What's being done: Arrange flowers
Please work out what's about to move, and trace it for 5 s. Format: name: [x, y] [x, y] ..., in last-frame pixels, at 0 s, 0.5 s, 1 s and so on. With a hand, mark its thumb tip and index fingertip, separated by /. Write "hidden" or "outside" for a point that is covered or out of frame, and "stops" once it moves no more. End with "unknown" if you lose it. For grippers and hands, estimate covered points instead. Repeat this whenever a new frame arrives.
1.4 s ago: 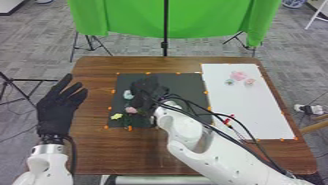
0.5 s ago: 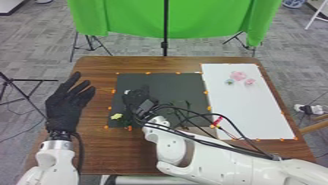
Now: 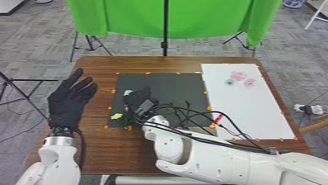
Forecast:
left hand: [89, 96]/[96, 85] [88, 97]/[95, 86] [87, 98]/[94, 88] [87, 100]/[93, 89] [84, 103]/[91, 92] [85, 103]/[91, 93] stops
right hand: [131, 110]/[128, 102] [134, 109]/[131, 101] [136, 108]/[134, 100] [139, 107]/[137, 99] [147, 93]/[151, 79] [174, 89]/[178, 77] [206, 88]/[209, 79] [217, 85]/[220, 77] [197, 79]/[202, 72] [193, 79]/[197, 71] [210, 86]/[215, 78]

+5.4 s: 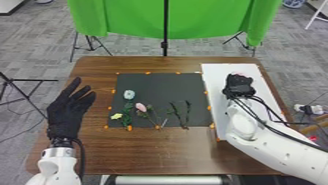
small pink flower: hidden [250, 82] [250, 82] [250, 82] hidden hidden hidden hidden hidden [176, 100] [176, 100]
right hand: [224, 92]/[229, 84] [181, 96]/[183, 87] [163, 105]/[163, 94] [183, 89]/[187, 78] [201, 84]/[206, 73] [217, 85]/[223, 77] [234, 86]/[239, 80] [208, 90]/[212, 83] [175, 96]/[178, 88] [174, 96]/[179, 87] [185, 85]/[194, 74]

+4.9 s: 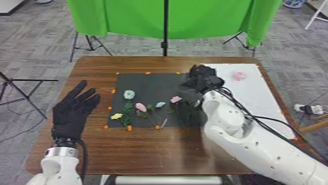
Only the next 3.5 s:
large pink flower: [238, 76] [238, 76] [238, 76] hidden [229, 81] [203, 103] [194, 110] [193, 109]
right hand: [181, 86]/[190, 75] [209, 80]/[216, 72] [231, 77]/[235, 71] [230, 76]/[235, 71] [222, 79]/[226, 73] [197, 102]/[202, 95] [189, 103]/[196, 93] [218, 77]/[217, 64]

